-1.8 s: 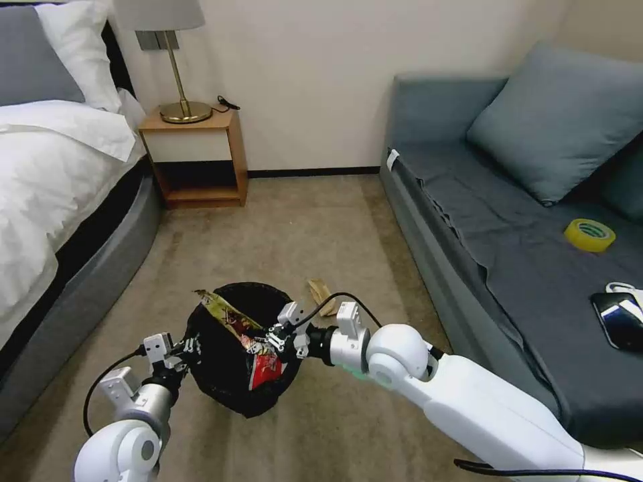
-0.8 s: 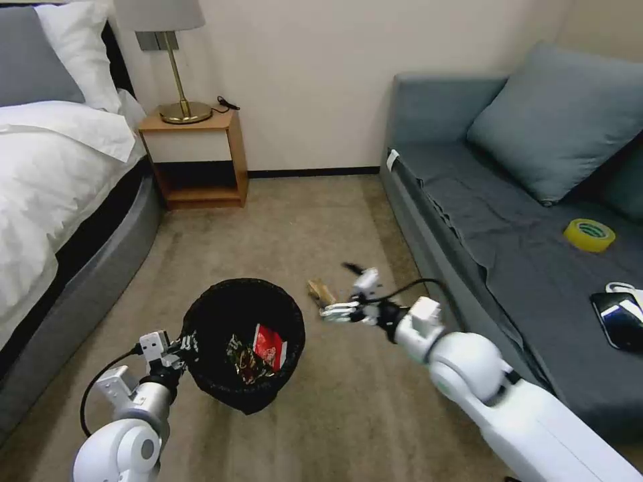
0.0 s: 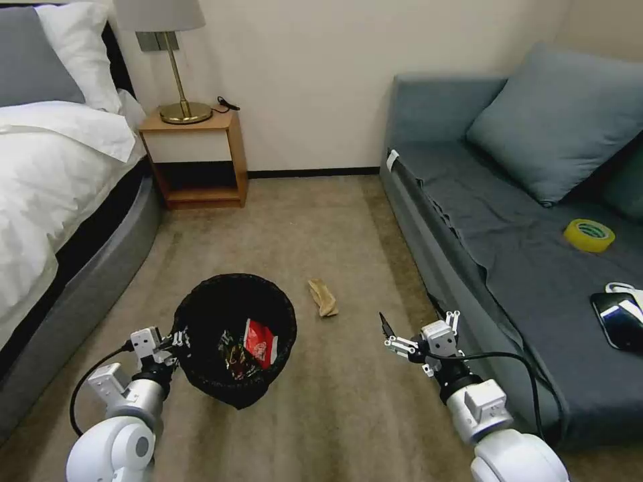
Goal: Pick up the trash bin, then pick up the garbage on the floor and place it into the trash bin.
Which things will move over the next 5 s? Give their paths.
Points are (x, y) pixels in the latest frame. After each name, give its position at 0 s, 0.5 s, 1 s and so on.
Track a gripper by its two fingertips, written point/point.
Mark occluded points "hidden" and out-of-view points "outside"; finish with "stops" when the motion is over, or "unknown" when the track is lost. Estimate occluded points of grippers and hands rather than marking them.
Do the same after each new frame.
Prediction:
trash bin with black liner: (235, 339) (226, 339) (222, 338) (218, 338) (216, 337) (214, 337) (211, 337) (209, 337) (208, 337) (207, 337) (202, 338)
red and gold snack wrapper: (248, 348) (241, 348) (237, 347) (234, 347) (232, 347) (230, 347) (228, 347) (226, 346) (225, 346) stops
crumpled tan paper: (323, 298) (323, 298) (323, 298) (323, 298) (323, 302) (323, 308) (323, 316) (323, 324) (323, 338) (325, 354) (325, 368)
robot's left gripper: (185, 323)/(187, 322) (176, 323)/(177, 322) (172, 324)/(174, 323) (170, 324)/(172, 323) (164, 325)/(165, 325) (164, 324)/(166, 323) (162, 323)/(164, 322) (158, 324)/(160, 323) stops
robot's right gripper: (431, 298)/(383, 317) (422, 302)/(376, 323) (413, 308)/(369, 330) (411, 310)/(367, 333) (407, 312)/(363, 335) (406, 313)/(363, 336) (403, 312)/(361, 335) (398, 311)/(356, 335) (397, 309)/(355, 333) (396, 310)/(355, 334) (382, 314)/(343, 340)

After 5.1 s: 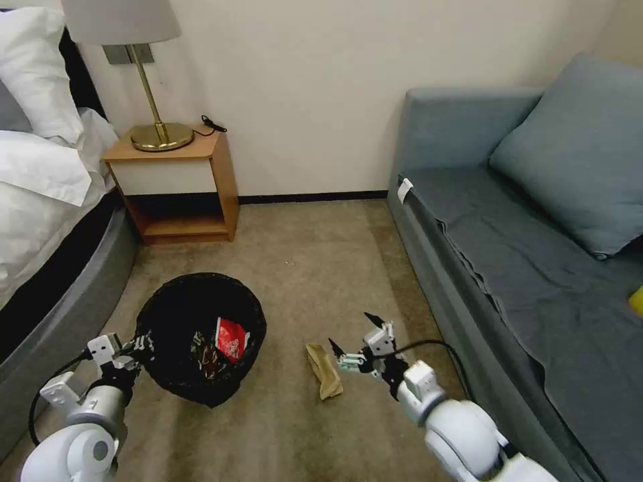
trash bin with black liner: (201, 338) (202, 340) (189, 341) (186, 344) (186, 346) (191, 346) (198, 349) (212, 352) (214, 350) stops
red and gold snack wrapper: (220, 347) (221, 348) (210, 349) (208, 352) (207, 353) (212, 353) (218, 355) (230, 359) (234, 359) stops
crumpled tan paper: (325, 371) (325, 371) (325, 371) (325, 371) (325, 370) (326, 354) (318, 291) (258, 250) (199, 311) (202, 332) (220, 355)
robot's left gripper: (152, 326)/(154, 325) (151, 328)/(153, 328) (135, 332)/(137, 331) (136, 335)/(137, 334) (135, 339)/(136, 338) (139, 337)/(141, 336) (147, 341)/(149, 340) (165, 339)/(166, 339) (166, 338)/(168, 337) stops
robot's right gripper: (374, 316)/(337, 342) (329, 327)/(298, 348) (323, 350)/(294, 364) (342, 361)/(314, 376) (336, 371)/(323, 379) (330, 365)/(329, 365) (333, 289)/(333, 289) (255, 258)/(255, 258) (210, 323)/(210, 324) (224, 333)/(211, 344) (257, 308)/(224, 333)

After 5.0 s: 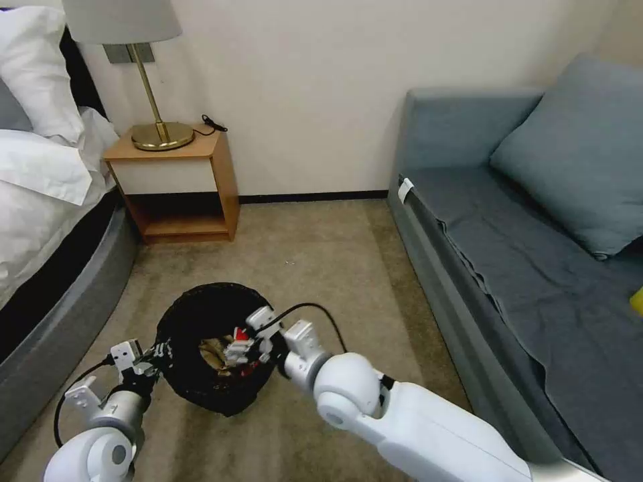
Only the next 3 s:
trash bin with black liner: (217, 348) (221, 357) (222, 360) stops
red and gold snack wrapper: (234, 355) (239, 361) (238, 365) (238, 369) stops
crumpled tan paper: (220, 355) (227, 367) (227, 370) (226, 374) stops
robot's left gripper: (170, 335)/(172, 335) (173, 351)/(174, 350) (176, 359)/(182, 355) (163, 364)/(187, 350) (142, 342)/(187, 334) (144, 353)/(197, 347) (190, 363)/(244, 360)
robot's right gripper: (257, 308)/(224, 333) (336, 288)/(297, 309) (397, 285)/(353, 301) (425, 286)/(378, 298) (442, 294)/(391, 303) (479, 306)/(423, 310) (484, 310)/(428, 312)

